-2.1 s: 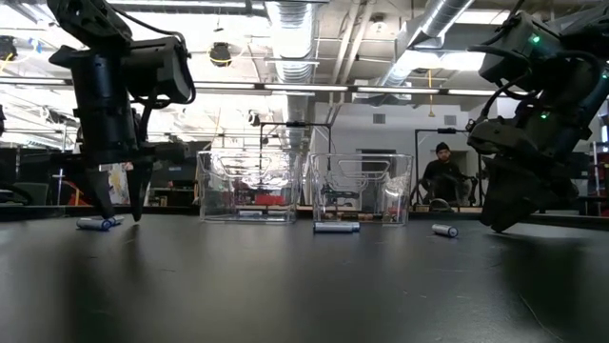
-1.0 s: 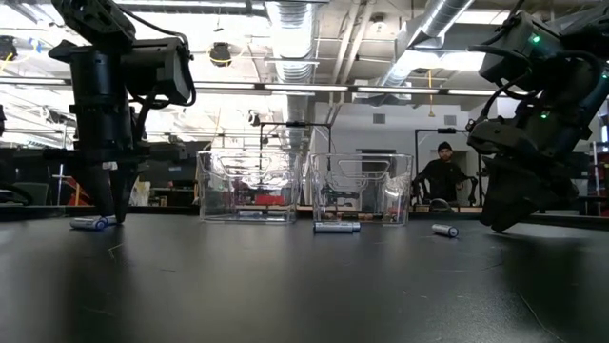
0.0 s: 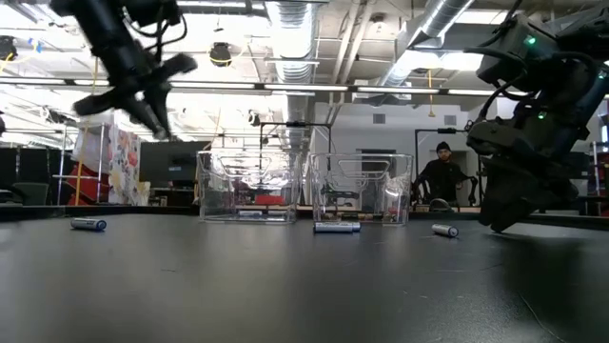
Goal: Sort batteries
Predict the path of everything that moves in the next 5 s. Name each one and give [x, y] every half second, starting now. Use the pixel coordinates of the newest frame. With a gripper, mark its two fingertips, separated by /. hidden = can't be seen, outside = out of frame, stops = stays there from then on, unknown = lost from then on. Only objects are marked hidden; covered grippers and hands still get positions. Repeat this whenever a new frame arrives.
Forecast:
blue and silver battery: [164, 135] [204, 158] [243, 181] [269, 197] [267, 208] [265, 214] stops
robot's left gripper: [166, 138]/[169, 136] [242, 113]/[244, 112] [271, 177]/[271, 176] [271, 199]/[271, 199] [272, 200]/[272, 200] [271, 199]/[273, 198] [265, 145]/[271, 143] [206, 109]/[214, 108] [121, 147]/[134, 147] [91, 188]/[113, 188] [81, 200]/[109, 197]
robot's right gripper: [481, 224]/[494, 231] [462, 218]/[477, 225] [456, 214]/[473, 224] [455, 214]/[473, 224] [455, 213]/[473, 224] [455, 213]/[473, 223] [456, 214]/[473, 223] [466, 217]/[480, 225] [477, 218]/[489, 227] [494, 219]/[504, 229] [502, 220]/[511, 230]

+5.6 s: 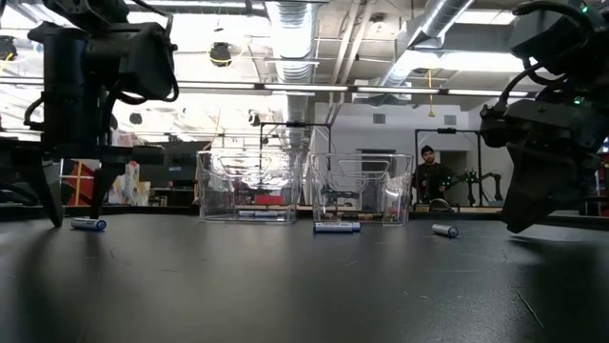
blue and silver battery: [85, 223] [85, 223] [78, 224] [87, 190] [146, 141] [235, 117] [265, 158] [265, 198] [266, 216] [271, 216] [271, 216]
robot's left gripper: [53, 232]/[85, 232] [49, 236]/[77, 236] [61, 236]/[68, 237] [71, 221]/[77, 221] [152, 139]/[157, 138] [243, 110]/[245, 109] [265, 166]/[266, 166] [265, 197]/[266, 197] [262, 212]/[264, 211] [266, 192]/[270, 192] [254, 126]/[258, 123]
robot's right gripper: [505, 222]/[513, 231] [505, 222]/[513, 231] [505, 222]/[513, 231] [505, 222]/[512, 231] [489, 221]/[499, 229] [468, 217]/[484, 227] [463, 216]/[482, 227] [461, 215]/[481, 226] [462, 215]/[481, 226] [462, 216]/[481, 226] [472, 218]/[487, 227]

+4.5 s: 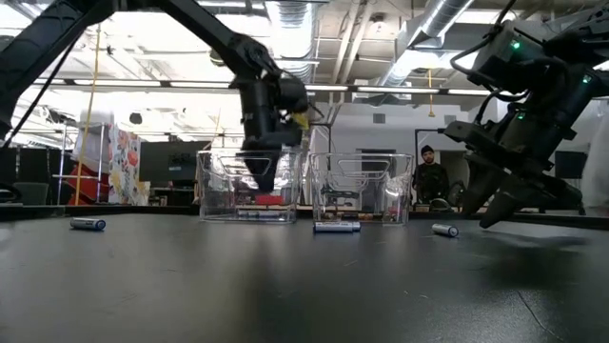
blue and silver battery: [88, 225] [88, 225] [88, 225] [88, 225] [88, 225] [88, 225] [92, 225] [96, 224] [127, 205] [201, 159] [266, 107]
robot's left gripper: [266, 192]/[270, 192] [254, 126]/[258, 123] [188, 104]/[191, 102] [181, 118]/[180, 114] [124, 177]/[115, 175] [113, 195]/[99, 193] [90, 231]/[72, 230] [84, 243]/[78, 244] [102, 230]/[98, 230] [204, 164]/[202, 163] [269, 108]/[268, 108]
robot's right gripper: [462, 216]/[481, 226] [472, 218]/[487, 227] [479, 220]/[491, 228] [479, 220]/[491, 228] [479, 220]/[491, 228] stops

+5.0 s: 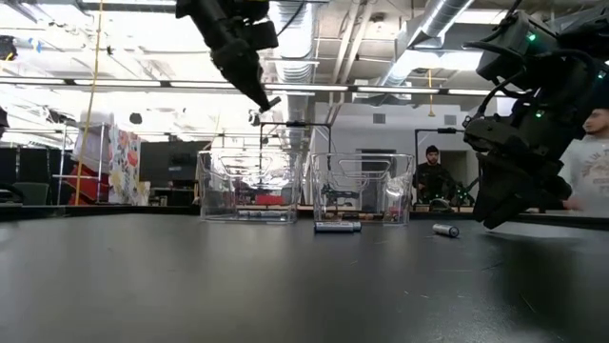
blue and silver battery: [266, 107] [263, 160] [259, 199] [244, 208] [235, 213] stops
robot's left gripper: [269, 108]/[268, 108] [267, 162]/[267, 162] [263, 198]/[264, 198] [263, 192]/[264, 192] [284, 120]/[290, 117] [285, 89]/[291, 80] [277, 125]/[286, 116] [172, 130]/[171, 122] [131, 107]/[125, 92] [133, 109]/[125, 95] [150, 117]/[146, 106]
robot's right gripper: [474, 220]/[487, 227] [473, 219]/[487, 227] [473, 219]/[488, 228] [473, 219]/[488, 228] [473, 219]/[489, 228] [490, 222]/[503, 232] [486, 161]/[495, 177] [411, 75]/[423, 89] [413, 149]/[430, 150] [430, 207]/[464, 207] [438, 240]/[464, 241]

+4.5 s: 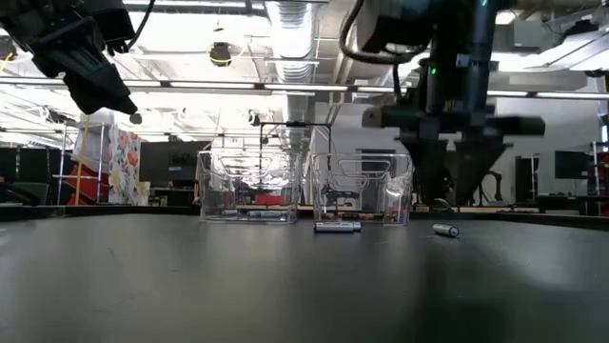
blue and silver battery: [445, 231] [453, 231] [462, 232] [468, 224] [445, 184] [403, 128] [334, 62] [286, 114] [256, 154] [255, 178] [253, 202]
robot's left gripper: [133, 109]/[125, 95] [150, 117]/[146, 106] [155, 120]/[152, 110] [150, 120]/[145, 109] [151, 119]/[146, 108] [153, 125]/[144, 124] [152, 111]/[137, 106] [159, 105]/[148, 97] [160, 107]/[153, 97] [166, 109]/[161, 101] [166, 110]/[162, 102]
robot's right gripper: [430, 207]/[464, 207] [438, 240]/[464, 241] [460, 244]/[464, 244] [461, 236]/[467, 236] [450, 186]/[457, 187] [426, 128]/[432, 130] [325, 59]/[329, 62] [249, 73]/[251, 75] [253, 172]/[255, 173] [252, 195]/[254, 195] [250, 193]/[255, 193]

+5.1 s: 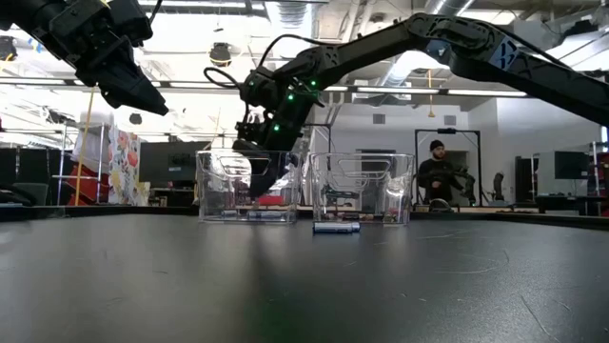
robot's left gripper: [166, 110]/[162, 102] [165, 111]/[161, 103] [165, 111]/[161, 104] [165, 112]/[160, 105] [165, 112]/[160, 105] [165, 112]/[160, 107] [161, 117]/[154, 114] stops
robot's right gripper: [250, 193]/[255, 193] [258, 132]/[264, 134] [297, 80]/[304, 85] [357, 63]/[365, 70] [453, 136]/[456, 141] [409, 193]/[409, 196] [386, 215]/[389, 217] [386, 202]/[383, 203] [351, 202]/[348, 199] [334, 228]/[334, 224] [336, 229]/[337, 226]

